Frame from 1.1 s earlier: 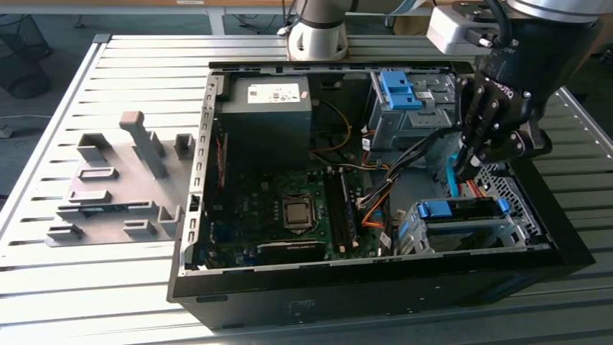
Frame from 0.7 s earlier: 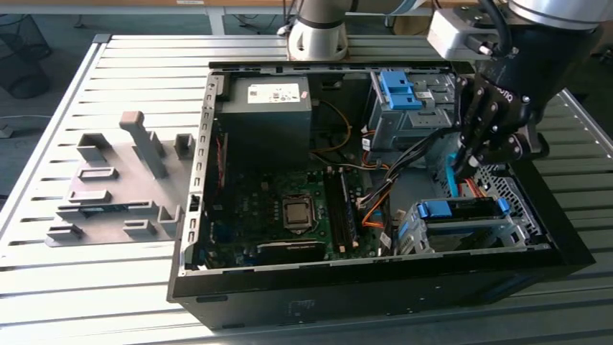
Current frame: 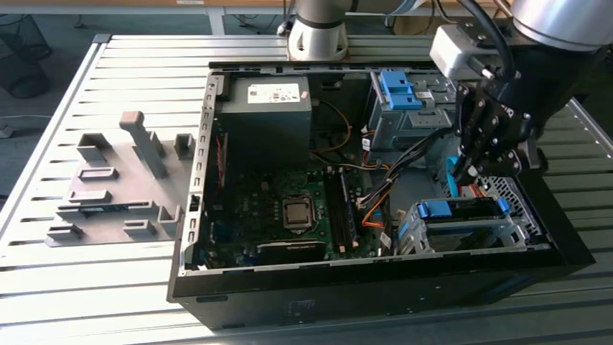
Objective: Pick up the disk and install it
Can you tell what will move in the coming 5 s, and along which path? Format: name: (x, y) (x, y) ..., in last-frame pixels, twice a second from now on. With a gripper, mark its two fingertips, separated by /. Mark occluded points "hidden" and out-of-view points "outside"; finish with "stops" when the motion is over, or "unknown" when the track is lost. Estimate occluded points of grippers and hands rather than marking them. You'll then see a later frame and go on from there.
black robot gripper: (456, 181)/(463, 185) (455, 184)/(462, 187) (455, 186)/(461, 190) (455, 190)/(462, 194) (457, 195)/(464, 198) (457, 198)/(464, 202) (458, 201)/(465, 205) stops

